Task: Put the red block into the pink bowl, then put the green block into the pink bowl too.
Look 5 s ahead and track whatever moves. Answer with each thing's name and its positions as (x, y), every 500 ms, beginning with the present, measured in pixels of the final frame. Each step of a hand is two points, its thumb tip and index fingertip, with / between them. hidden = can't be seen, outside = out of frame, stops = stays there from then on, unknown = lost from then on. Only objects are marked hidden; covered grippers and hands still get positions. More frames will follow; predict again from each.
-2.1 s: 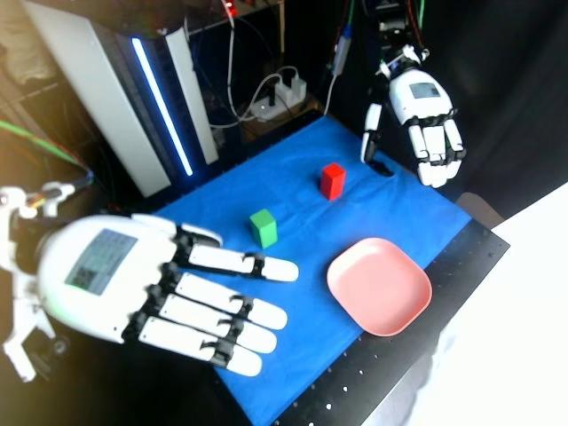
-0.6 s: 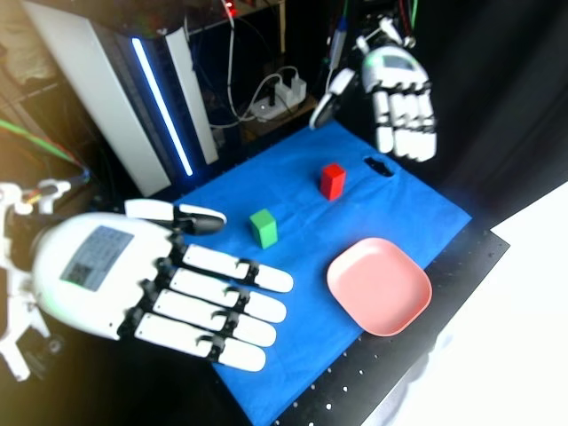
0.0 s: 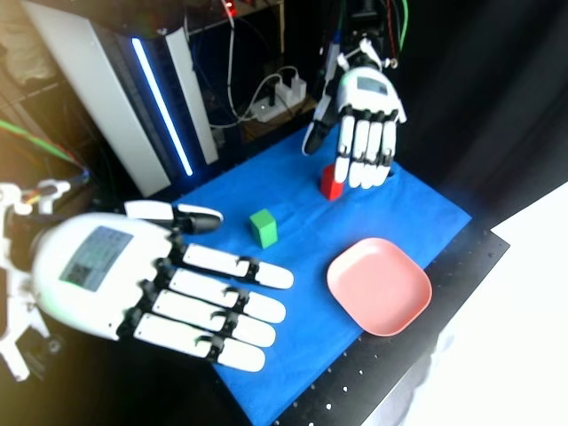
red block: (333, 181) (333, 181) (334, 180) (346, 182) (370, 187) (382, 206) (388, 221) (386, 237) (384, 245) (384, 245) (378, 257)
left robot hand: (220, 219)/(291, 280) (219, 213)/(291, 281) (219, 213)/(291, 281) (219, 213)/(291, 283) (223, 213)/(296, 280) (229, 215)/(302, 279) (232, 216)/(305, 277) (235, 215)/(308, 273) (237, 212)/(311, 265) (236, 208)/(312, 266) (238, 202)/(314, 251)
right robot hand: (306, 153)/(340, 181) (307, 167)/(330, 201) (323, 168)/(332, 195) (339, 169)/(346, 194) (361, 175)/(375, 202) (374, 192)/(386, 222) (380, 206)/(391, 238) (380, 221)/(389, 256) (378, 229)/(387, 264) (378, 229)/(389, 264) (384, 226)/(396, 250)

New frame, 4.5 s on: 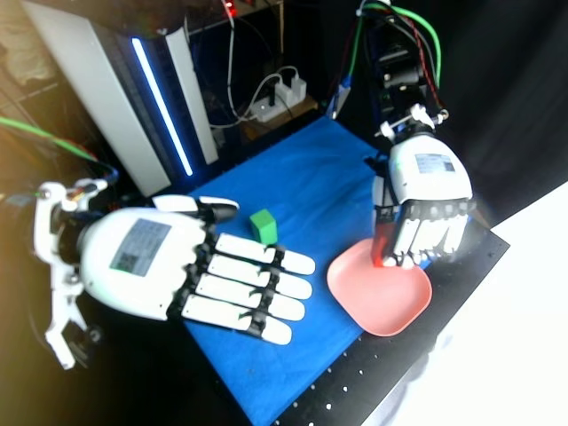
red block: (384, 245) (378, 257) (371, 269) (368, 273) stops
left robot hand: (236, 208)/(312, 266) (238, 202)/(314, 251) (239, 197)/(316, 235) (248, 191)/(322, 221) (254, 191)/(317, 221) (257, 200)/(307, 225) (259, 208)/(301, 230) (263, 214)/(297, 234) (268, 215)/(297, 236) (272, 217)/(297, 238) (286, 226)/(311, 251)
right robot hand: (378, 229)/(389, 264) (384, 226)/(396, 250) (390, 222)/(404, 237) (399, 206)/(422, 211) (389, 182)/(426, 189) (368, 157)/(426, 171) (359, 145)/(422, 156) (356, 140)/(418, 150) (355, 142)/(415, 153) (354, 144)/(412, 157) (348, 150)/(400, 164)

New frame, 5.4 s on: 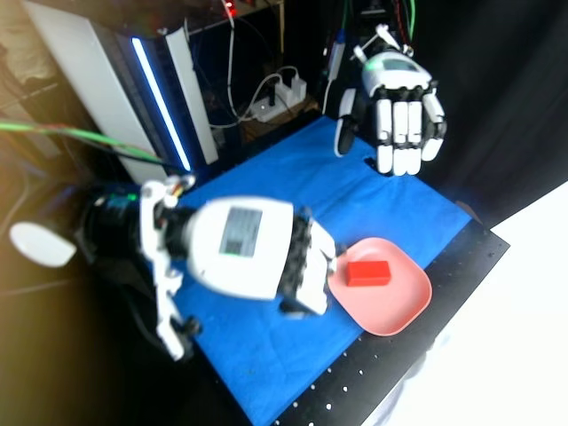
left robot hand: (302, 241)/(327, 267) (321, 268)/(345, 296) (352, 272)/(376, 298) (366, 280)/(391, 306) (377, 278)/(401, 303) (386, 270)/(409, 291) (394, 263)/(415, 282) (391, 267)/(413, 287) (382, 273)/(404, 295) (377, 277)/(399, 298) (378, 276)/(415, 300)
right robot hand: (339, 154)/(384, 171) (319, 162)/(359, 181) (308, 162)/(347, 181) (297, 159)/(331, 178) (290, 156)/(323, 175) (287, 154)/(320, 172) stops

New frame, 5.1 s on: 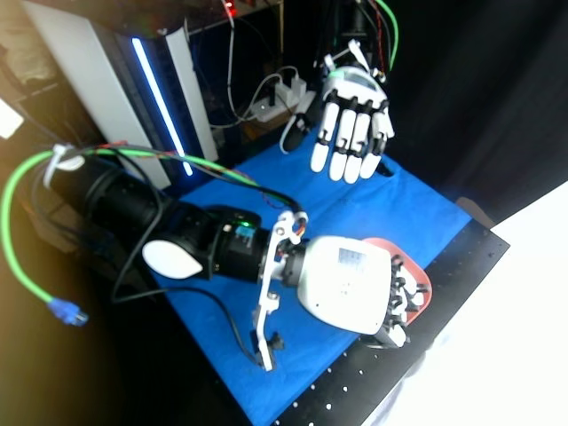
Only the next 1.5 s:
left robot hand: (378, 276)/(418, 301) (382, 267)/(438, 289) (378, 239)/(455, 245) (345, 217)/(440, 226)
right robot hand: (284, 152)/(317, 170) (289, 153)/(324, 171) (310, 158)/(365, 175) (338, 160)/(414, 176)

